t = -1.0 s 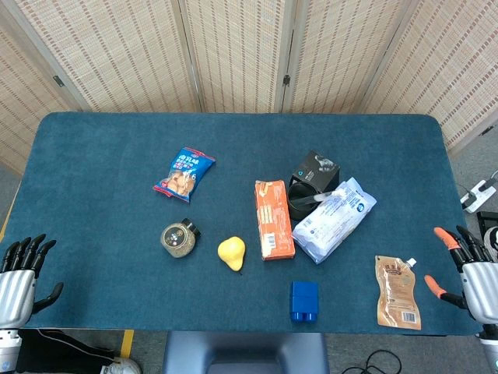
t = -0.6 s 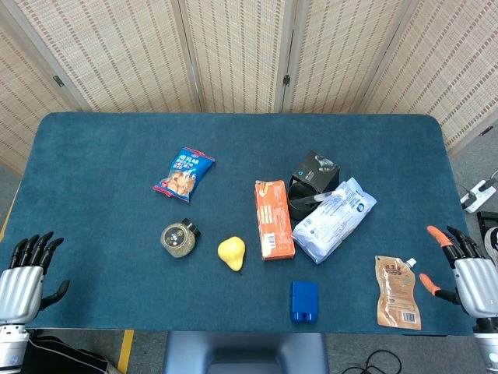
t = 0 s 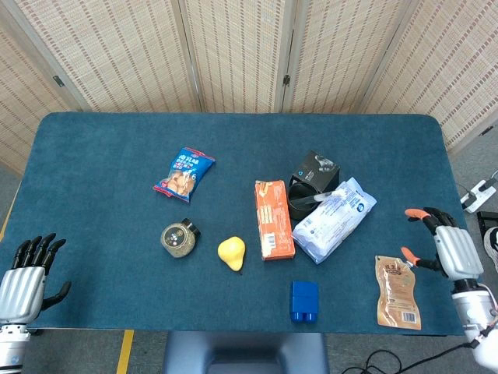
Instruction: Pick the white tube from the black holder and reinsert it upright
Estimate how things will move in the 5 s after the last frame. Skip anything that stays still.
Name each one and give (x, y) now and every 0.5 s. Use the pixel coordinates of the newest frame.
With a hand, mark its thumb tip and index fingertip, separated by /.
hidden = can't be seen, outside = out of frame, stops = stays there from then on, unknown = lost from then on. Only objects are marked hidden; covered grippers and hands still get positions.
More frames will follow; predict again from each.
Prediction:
white translucent tube: (317, 198) (317, 198) (317, 198) (317, 198) (317, 198) (315, 196) (316, 189) (333, 183) (346, 186) (348, 189) (352, 189)
left robot hand: (69, 283)/(65, 241) (69, 284)/(65, 242) (69, 283)/(65, 241) (69, 282)/(65, 240) (68, 281)/(64, 240) (68, 281)/(63, 240) (69, 280)/(65, 240) (72, 280)/(69, 239) (76, 280)/(73, 239) stops
right robot hand: (403, 249)/(406, 212) (366, 221)/(369, 188) (338, 210)/(338, 189) (327, 206)/(329, 190) (321, 202)/(324, 190) (318, 199)/(321, 189) (320, 193)/(322, 181) (338, 187)/(341, 175) (349, 191)/(352, 179) (352, 194)/(355, 182) (353, 194)/(356, 182)

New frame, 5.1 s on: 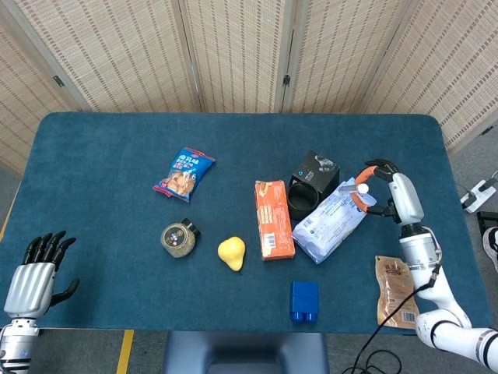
white translucent tube: (353, 189) (347, 192) (354, 188) (352, 188) (353, 186) (353, 181) (348, 180) (336, 179) (316, 185) (308, 193) (301, 196)
right robot hand: (352, 194)/(356, 182) (351, 196)/(353, 184) (356, 193)/(359, 180) (351, 193)/(354, 180) (358, 189)/(360, 176) (352, 187)/(355, 173) (350, 183)/(353, 171) (338, 181)/(342, 167) (317, 188)/(324, 170) (309, 198)/(315, 174) (324, 203)/(328, 167)

